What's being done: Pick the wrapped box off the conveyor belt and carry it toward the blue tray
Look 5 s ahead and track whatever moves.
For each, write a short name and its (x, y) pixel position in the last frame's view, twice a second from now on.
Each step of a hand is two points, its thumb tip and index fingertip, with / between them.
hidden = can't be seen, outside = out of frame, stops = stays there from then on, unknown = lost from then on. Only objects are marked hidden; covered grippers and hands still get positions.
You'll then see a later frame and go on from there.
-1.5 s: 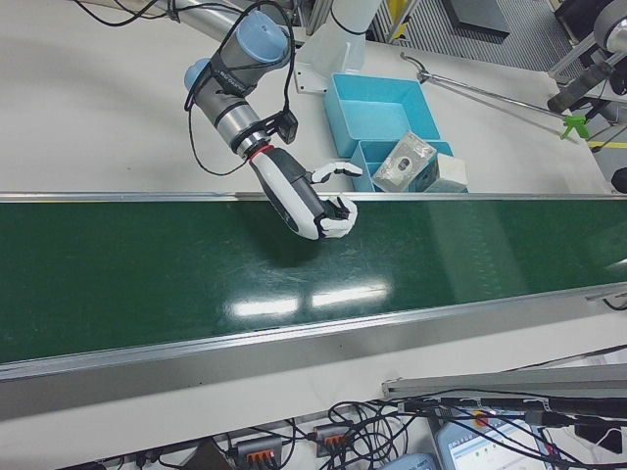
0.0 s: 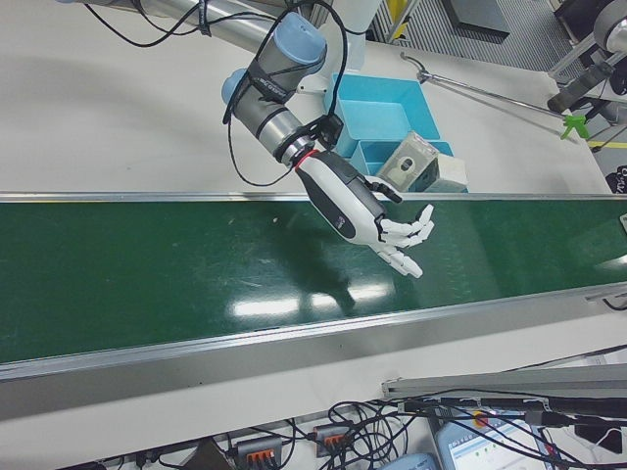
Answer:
plastic-wrapped grey box: (625, 219) (625, 220) (625, 220) (625, 220) (625, 221) (623, 221) (619, 221) (612, 221) (606, 221) (600, 221) (593, 221)
white five-fingered robot hand: (401, 199)/(431, 207) (404, 185)/(432, 214) (408, 170)/(433, 221) (408, 174)/(431, 222) (401, 193)/(426, 220) (397, 187)/(423, 226) (396, 184)/(424, 226) (399, 184)/(428, 223) (400, 168)/(430, 223) (398, 142)/(429, 227) (392, 143)/(424, 226)

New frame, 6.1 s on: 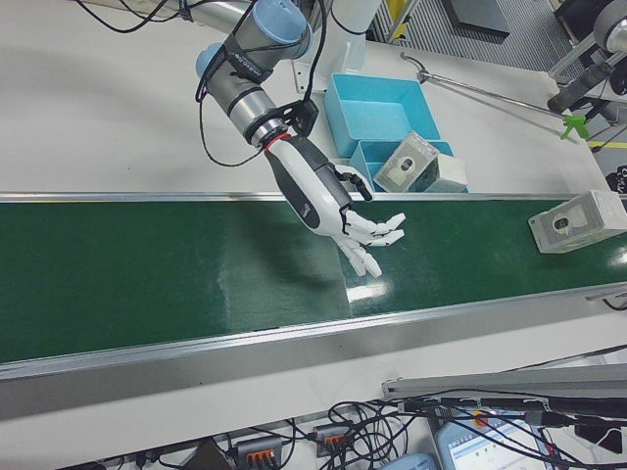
plastic-wrapped grey box: (577, 222) (570, 222) (562, 222) (554, 222) (544, 222) (535, 223) (525, 223) (515, 224) (505, 224) (494, 224) (483, 225)
white five-fingered robot hand: (370, 198)/(404, 215) (377, 169)/(406, 224) (383, 139)/(408, 233) (391, 138)/(412, 238) (399, 152)/(419, 239) (405, 157)/(428, 241) (410, 162)/(436, 242) (406, 166)/(431, 244) (401, 169)/(425, 245) stops

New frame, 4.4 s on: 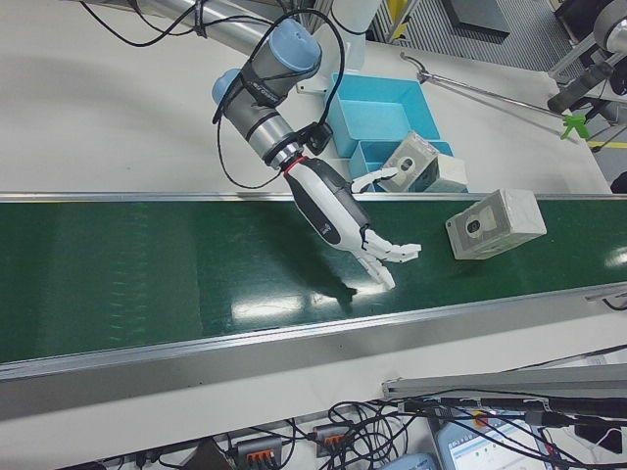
plastic-wrapped grey box: (496, 224) (485, 225) (474, 225) (462, 225) (451, 225) (440, 224) (429, 222) (425, 219) (428, 210) (444, 171) (458, 137)
white five-fingered robot hand: (397, 171)/(420, 247) (397, 172)/(421, 246) (398, 172)/(421, 246) (401, 174)/(425, 249) (405, 177)/(429, 253) (409, 180)/(433, 258) (411, 182)/(435, 257) (412, 185)/(441, 252) (414, 182)/(450, 239) (430, 146)/(464, 200) (444, 114)/(476, 166)

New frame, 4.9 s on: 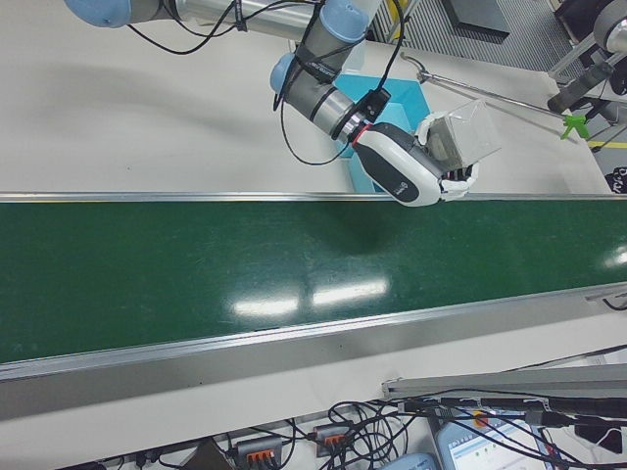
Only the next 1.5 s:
plastic-wrapped grey box: (458, 137) (453, 134) (448, 132) (444, 129)
white five-fingered robot hand: (444, 115)/(476, 166) (446, 110)/(477, 162) (449, 106)/(478, 157) (451, 103)/(478, 153)

